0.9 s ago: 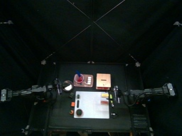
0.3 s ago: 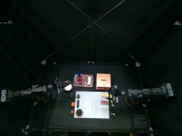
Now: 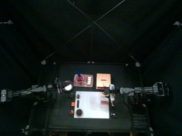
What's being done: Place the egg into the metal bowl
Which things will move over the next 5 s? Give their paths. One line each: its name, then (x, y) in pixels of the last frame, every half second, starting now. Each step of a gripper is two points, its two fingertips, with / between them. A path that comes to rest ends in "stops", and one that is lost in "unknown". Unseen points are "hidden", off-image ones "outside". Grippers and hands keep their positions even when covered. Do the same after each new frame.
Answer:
yellow egg sushi piece: (105, 95) (105, 95) (105, 95) (105, 95) (105, 95) (105, 96) (102, 96) (97, 97) (92, 97) (80, 94) (73, 87)
left gripper: (70, 83)/(70, 85) (70, 83)/(70, 85) (70, 83)/(70, 85) (70, 83)/(70, 85) (70, 83)/(70, 85) (70, 83)/(70, 85) (69, 83)/(70, 84) (69, 81)/(69, 82) (68, 79)/(69, 81) (64, 75)/(65, 76) (63, 73)/(64, 74)
right gripper: (105, 98)/(105, 91) (105, 98)/(104, 92) (105, 99)/(104, 92) (105, 99)/(104, 92) (104, 98)/(104, 93) (104, 98)/(104, 94) (102, 98)/(102, 95) (96, 98)/(96, 95) (91, 98)/(91, 95) (80, 95)/(80, 92) (73, 88)/(73, 85)

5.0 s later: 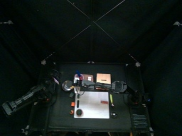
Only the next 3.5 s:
yellow egg sushi piece: (73, 87) (72, 86) (71, 86) (69, 86) (68, 86) stops
left gripper: (63, 73)/(64, 74) (62, 73)/(63, 74) (62, 72)/(63, 74) (62, 73)/(63, 74) (62, 73)/(63, 74) (64, 74)/(65, 76) (68, 82)/(69, 83) (70, 83)/(70, 85)
right gripper: (73, 88)/(73, 85) (72, 88)/(71, 85) (70, 88)/(70, 84) (73, 90)/(73, 84) (76, 91)/(76, 84) (82, 94)/(83, 86) (92, 95)/(93, 87) (99, 93)/(101, 87)

